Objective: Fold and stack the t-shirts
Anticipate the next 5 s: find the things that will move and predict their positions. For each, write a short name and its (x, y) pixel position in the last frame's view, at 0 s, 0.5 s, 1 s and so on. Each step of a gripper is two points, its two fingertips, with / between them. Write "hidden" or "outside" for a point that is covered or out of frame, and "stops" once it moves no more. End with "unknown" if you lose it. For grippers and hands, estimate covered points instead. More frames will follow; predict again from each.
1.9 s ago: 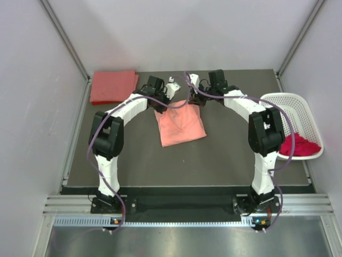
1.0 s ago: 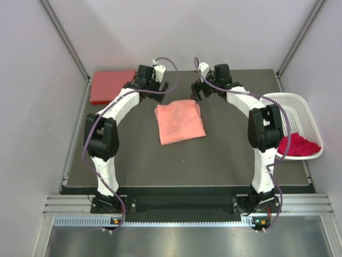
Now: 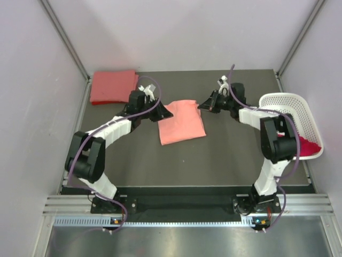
robot's left gripper: (171, 116)/(173, 115) (172, 125)/(173, 125) (169, 130)/(171, 128) (167, 113)/(170, 111) (169, 114)/(171, 112) (165, 109)/(167, 107) (155, 98)/(158, 96) (165, 103)/(168, 101) (164, 112)/(166, 110) (160, 109)/(164, 106) (172, 122)/(176, 119)
robot's right gripper: (197, 107)/(197, 108) (180, 105)/(180, 105) (188, 97)/(188, 97) (193, 93)/(193, 93) (180, 113)/(180, 113) (189, 103)/(190, 103) (193, 99)/(193, 99) (186, 97)/(186, 97) (177, 105)/(177, 105) (198, 95)/(198, 95) (185, 112)/(185, 112)

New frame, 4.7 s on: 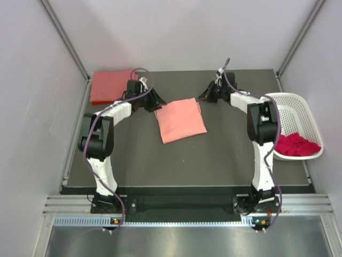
robot's left gripper: (162, 108)/(167, 104) (167, 127)/(171, 123) (175, 125)/(179, 122) (169, 140)/(172, 137) (148, 121)/(163, 115) (145, 131)/(152, 125) (147, 131)/(155, 125) (132, 125)/(140, 117) (133, 133)/(142, 124) (132, 136)/(139, 126) (129, 139)/(137, 128)
robot's right gripper: (197, 99)/(197, 99) (193, 127)/(193, 127) (190, 118)/(190, 118) (197, 133)/(197, 133) (192, 105)/(192, 105) (202, 107)/(204, 108) (195, 89)/(209, 87) (173, 137)/(185, 123) (178, 151)/(179, 138) (172, 152)/(172, 144) (165, 146)/(165, 142)

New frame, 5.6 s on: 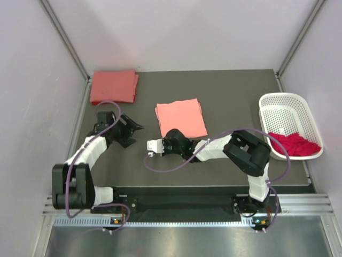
robot's left gripper: (136, 140)/(143, 128) (150, 133)/(156, 120) (147, 131)/(154, 117) (146, 133)/(154, 119) (147, 133)/(154, 119) (150, 135)/(156, 121) (157, 128)/(163, 114) (160, 127)/(166, 114) (161, 125)/(167, 112) (163, 120)/(167, 109) (163, 117)/(166, 110)
robot's right gripper: (165, 141)/(165, 141) (168, 133)/(168, 133) (167, 142)/(168, 130) (170, 145)/(169, 136) (166, 138)/(166, 137) (167, 135)/(167, 135) (168, 133)/(168, 133) (169, 128)/(169, 128) (171, 122)/(171, 122) stops

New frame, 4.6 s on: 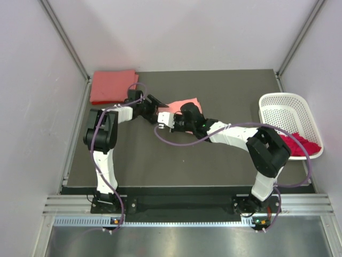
salmon pink t-shirt: (181, 116) (180, 115) (168, 112) (155, 108) (139, 96) (130, 89) (127, 86) (123, 84) (122, 83) (122, 86) (119, 84)
robot's left gripper: (163, 119)/(168, 108) (164, 115)/(165, 114) (160, 112)/(160, 112) (143, 95)/(143, 95) (129, 72)/(129, 72) (126, 67)/(126, 67) (121, 65)/(121, 65) (118, 62)/(118, 62) (116, 62)/(116, 62) (114, 67)/(114, 67) (108, 63)/(108, 63)
robot's right gripper: (172, 122)/(172, 121) (171, 122)/(171, 121) (179, 126)/(190, 110) (196, 142)/(211, 128) (196, 142)/(211, 128) (195, 143)/(209, 129) (192, 139)/(206, 125) (192, 139)/(206, 125) (191, 139)/(205, 125) (188, 136)/(201, 122) (186, 134)/(199, 120)

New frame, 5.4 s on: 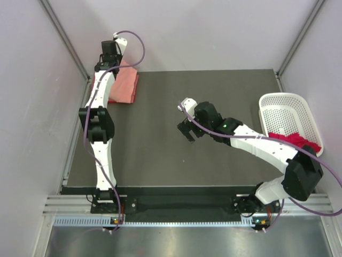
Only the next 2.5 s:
robot's left gripper: (110, 64)/(110, 64) (106, 70)/(106, 70) (94, 75)/(101, 76) (90, 67)/(106, 66) (144, 97)/(162, 97) (142, 148)/(152, 145)
robot's right gripper: (186, 134)/(199, 120) (183, 132)/(197, 119) (181, 129)/(194, 116) (184, 129)/(198, 118) (201, 149)/(217, 146) (205, 161)/(218, 162)

